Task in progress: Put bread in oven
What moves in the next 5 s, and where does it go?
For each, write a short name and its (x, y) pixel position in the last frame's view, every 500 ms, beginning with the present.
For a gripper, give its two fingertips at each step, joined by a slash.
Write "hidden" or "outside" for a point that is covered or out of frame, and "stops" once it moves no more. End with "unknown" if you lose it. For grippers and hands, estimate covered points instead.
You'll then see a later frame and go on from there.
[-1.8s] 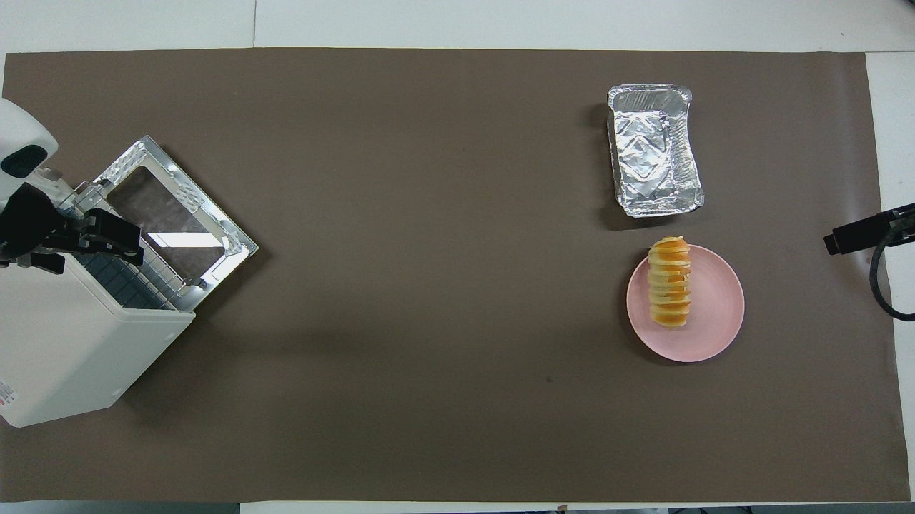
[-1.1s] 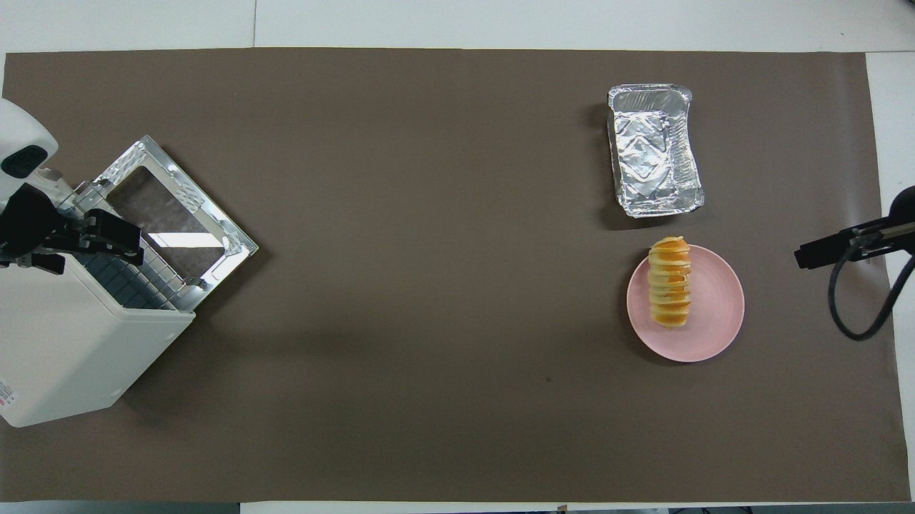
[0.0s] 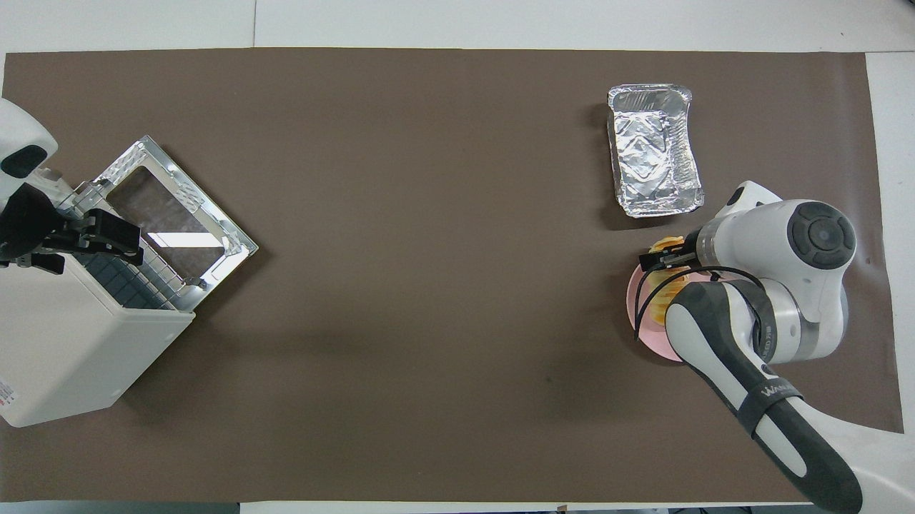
ridged golden bread roll: (669, 281) (664, 277) (678, 266) (718, 222) (713, 164) (676, 152) (659, 154) (656, 151) (652, 149) stops
robot's right gripper: (699, 248)/(649, 259) (684, 249)/(652, 253) (671, 243)/(663, 244) (750, 180)/(741, 180) (720, 128)/(712, 128) (685, 115)/(677, 115) (669, 118)/(662, 118) (669, 114)/(640, 114) (703, 116)/(652, 115) (713, 122)/(664, 123) (697, 130)/(674, 132)

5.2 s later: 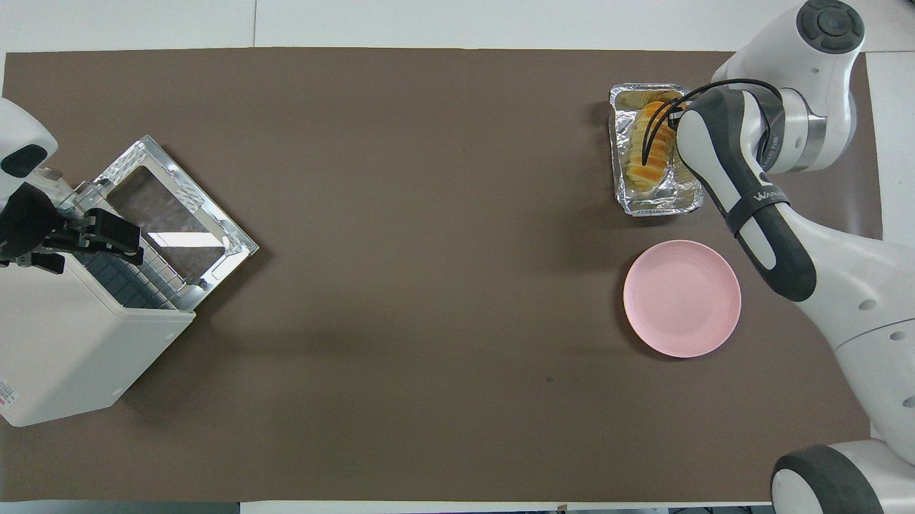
ridged golden bread roll: (650, 146) (656, 159) (639, 154) (509, 178) (428, 199) (416, 215) (421, 219) stops
aluminium foil tray: (655, 150) (655, 162) (638, 160) (504, 180) (418, 203) (404, 221) (411, 228) stops
robot's left gripper: (135, 256)/(60, 265) (135, 256)/(60, 265) (135, 256)/(60, 265) (135, 256)/(60, 265) (135, 256)/(60, 265) (135, 256)/(60, 265) (135, 256)/(60, 265) (135, 256)/(60, 265) (135, 256)/(60, 265) (135, 256)/(60, 265) (173, 257)/(98, 262)
robot's right gripper: (686, 131)/(684, 131) (689, 139)/(688, 139) (683, 136)/(682, 136) (548, 160)/(547, 159) (462, 188)/(462, 188) (445, 211)/(445, 211) (461, 208)/(442, 206) (497, 197)/(441, 190) (631, 170)/(571, 165) (771, 165)/(712, 178) (869, 212)/(802, 231)

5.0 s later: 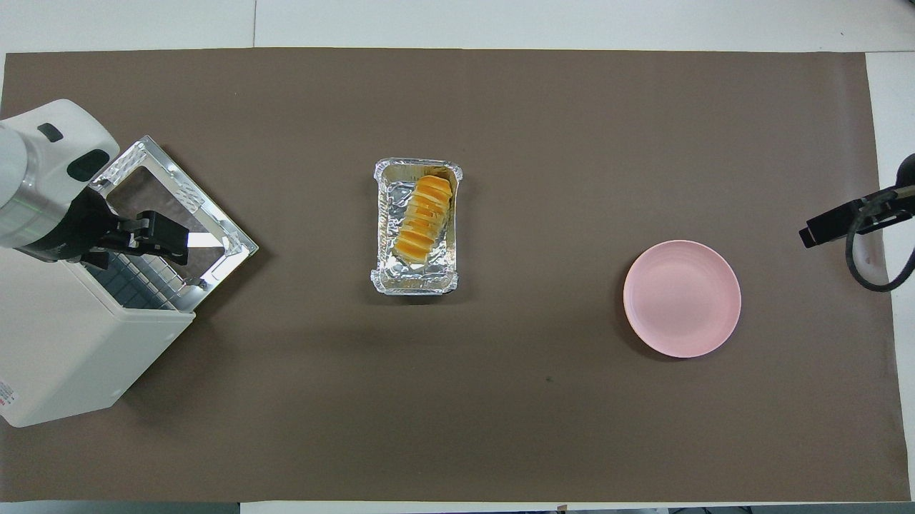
ridged golden bread roll: (423, 218) (423, 218) hidden hidden hidden hidden (257, 184) (150, 199) (116, 227) (94, 250) (97, 257)
aluminium foil tray: (416, 227) (416, 227) (416, 227) (416, 227) (415, 228) (376, 215) (246, 193) (140, 206) (110, 230) (91, 249) (94, 253)
robot's left gripper: (181, 255)/(106, 260) (363, 219)/(297, 226) (480, 227)/(427, 232) (477, 233)/(442, 238) (462, 239)/(452, 240) (442, 225)/(441, 225) (284, 163)/(283, 164) (186, 177)/(185, 178) (144, 207)/(143, 208) (133, 233)/(132, 234) (137, 242)/(129, 247)
robot's right gripper: (876, 217)/(808, 237) outside/(840, 252) outside/(849, 250) outside/(858, 252) stops

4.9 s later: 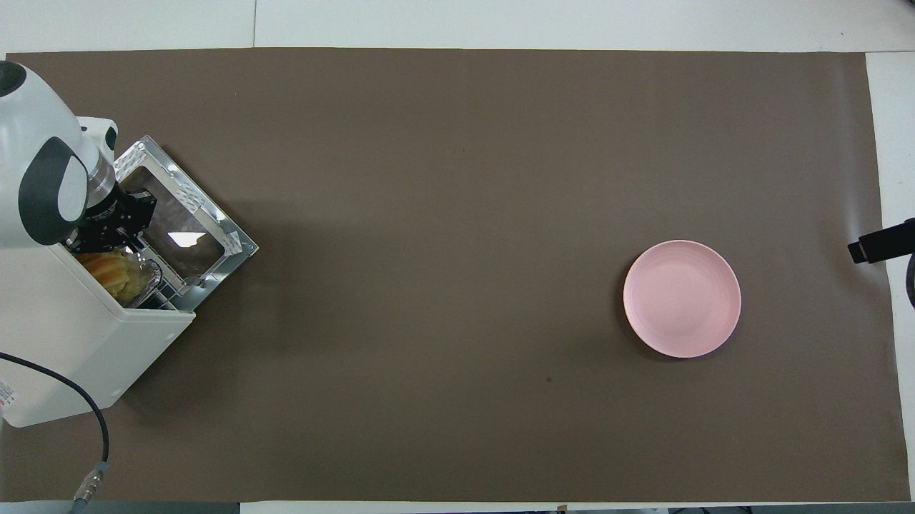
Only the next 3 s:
robot's left gripper: (135, 244)/(132, 246) (137, 210)/(92, 232) (117, 214)/(45, 235) (113, 266)/(34, 274) (119, 264)/(43, 265) (131, 264)/(55, 262) unknown

